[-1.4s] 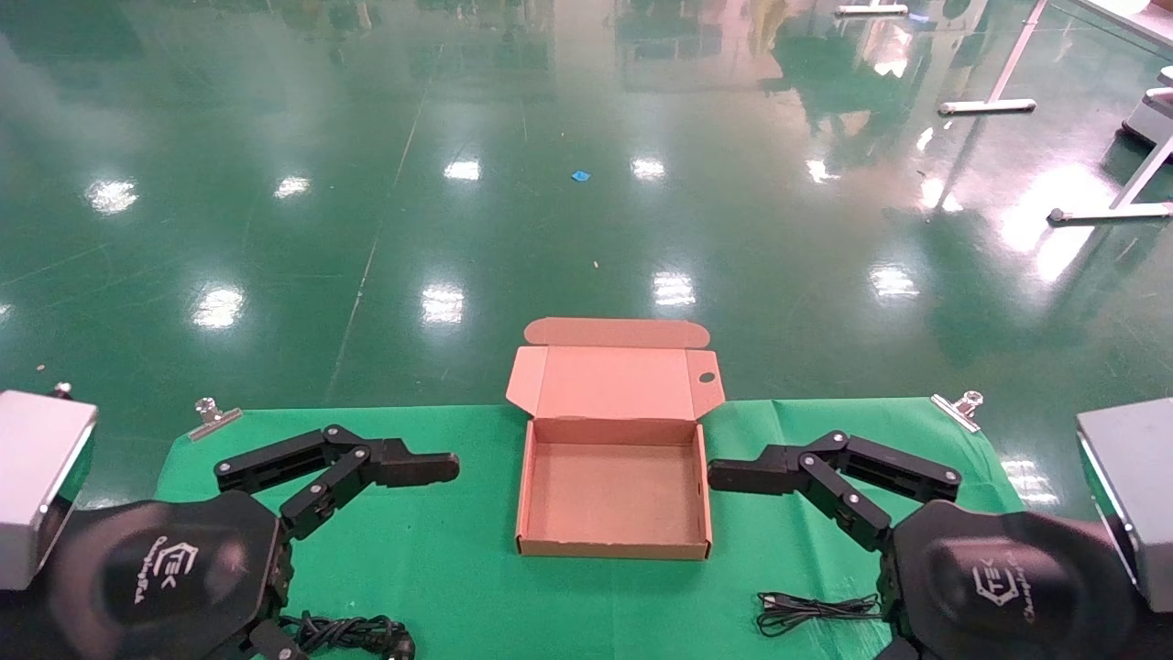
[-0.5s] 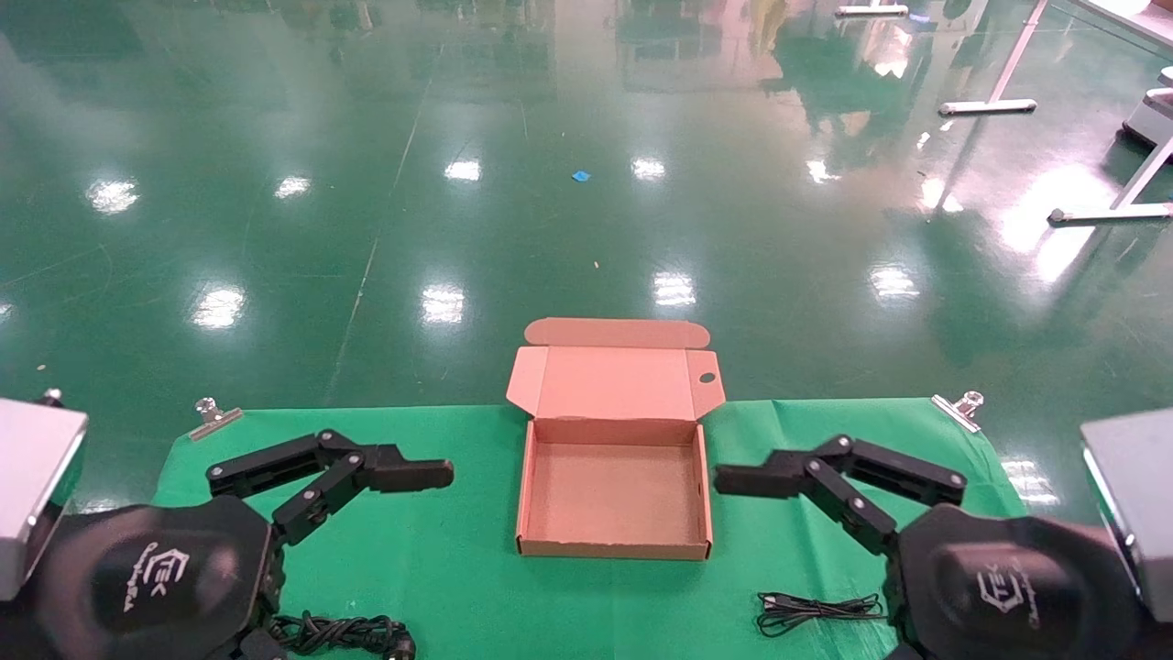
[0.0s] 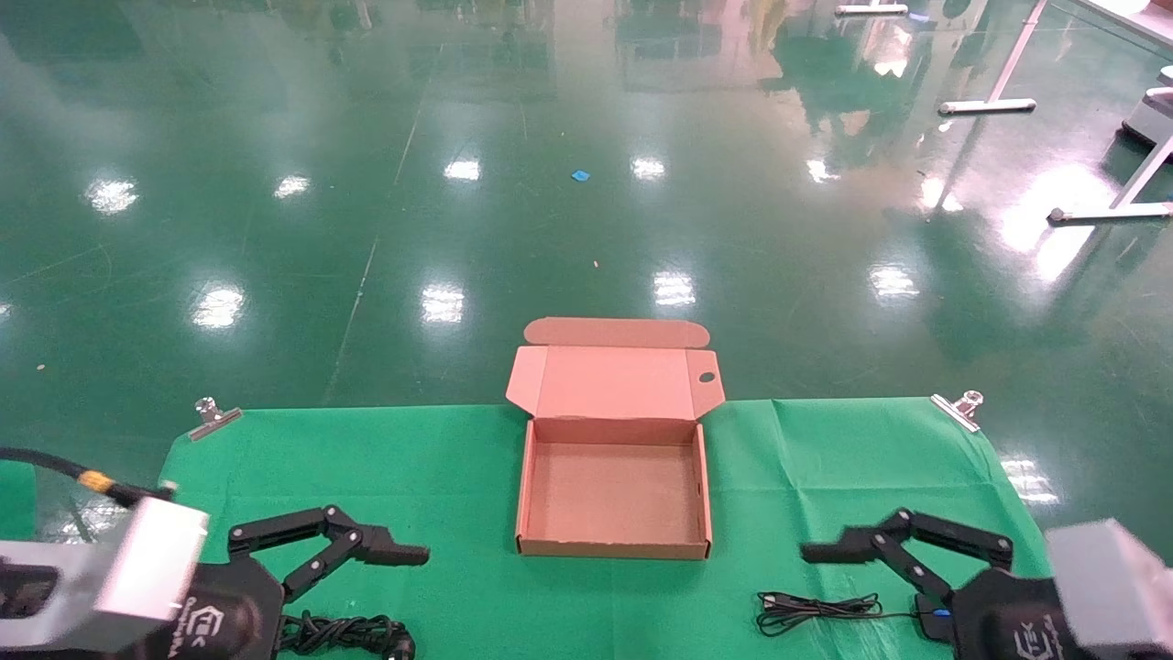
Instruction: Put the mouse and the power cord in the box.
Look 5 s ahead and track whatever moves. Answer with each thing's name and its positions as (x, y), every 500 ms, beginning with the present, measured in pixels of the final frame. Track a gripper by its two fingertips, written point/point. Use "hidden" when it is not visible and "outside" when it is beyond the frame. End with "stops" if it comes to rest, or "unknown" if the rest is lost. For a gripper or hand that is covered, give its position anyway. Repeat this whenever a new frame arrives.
black wired mouse: (935, 623) (935, 623) (935, 623) (935, 623) (935, 623) (935, 623) (932, 621) (930, 616) (893, 554) (736, 472) (570, 460)
black bundled power cord: (341, 636) (341, 636) (341, 636) (341, 636) (341, 636) (341, 636) (341, 637) (343, 638) (363, 567) (416, 366) (434, 216)
robot's left gripper: outside/(415, 573) outside/(358, 609) outside/(326, 586) outside/(318, 584) outside/(322, 600) outside/(322, 604) outside/(324, 616) (317, 652)/(323, 630) (352, 608)/(351, 591) (429, 397)/(424, 384) (434, 283)/(426, 270)
robot's right gripper: outside/(809, 595) outside/(867, 614) outside/(889, 584) (885, 638)/(855, 563) (864, 639)/(838, 566) (861, 636)/(837, 569) (853, 624)/(838, 582) (847, 606)/(842, 593) (849, 541)/(848, 537) (719, 403)/(719, 399) (601, 441)/(601, 438)

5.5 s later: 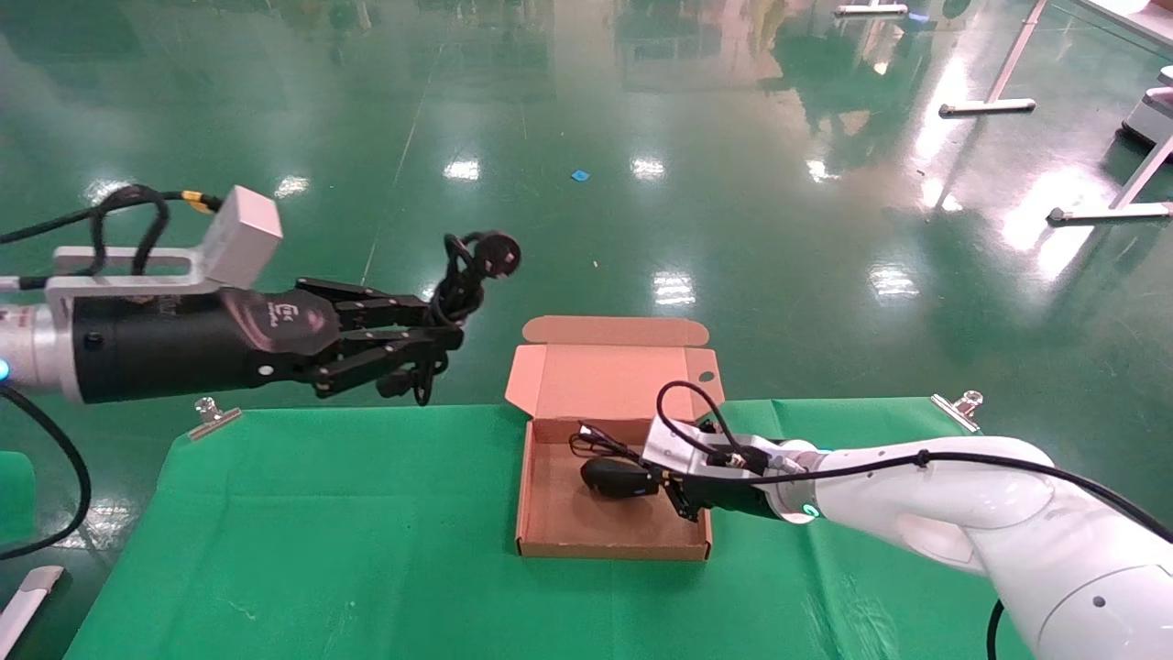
black bundled power cord: (453, 306) (530, 370) (629, 433) (638, 474) (628, 501) stops
robot's left gripper: (450, 342)/(444, 327) (516, 397)/(514, 380) (603, 444)/(604, 428) (613, 494)/(613, 479) (614, 504)/(613, 480) (620, 525)/(608, 474) (594, 530)/(571, 452) (531, 553)/(511, 445) (435, 657)/(439, 489) outside/(432, 497) (433, 658)/(438, 491)
robot's right gripper: (642, 474)/(643, 470) (671, 453)/(674, 443) (822, 397)/(830, 361) (907, 405)/(922, 339) (881, 409)/(900, 335) (814, 417)/(839, 340) (764, 449)/(789, 362) (731, 539)/(747, 422) outside/(718, 527) outside/(717, 533) outside/(720, 527)

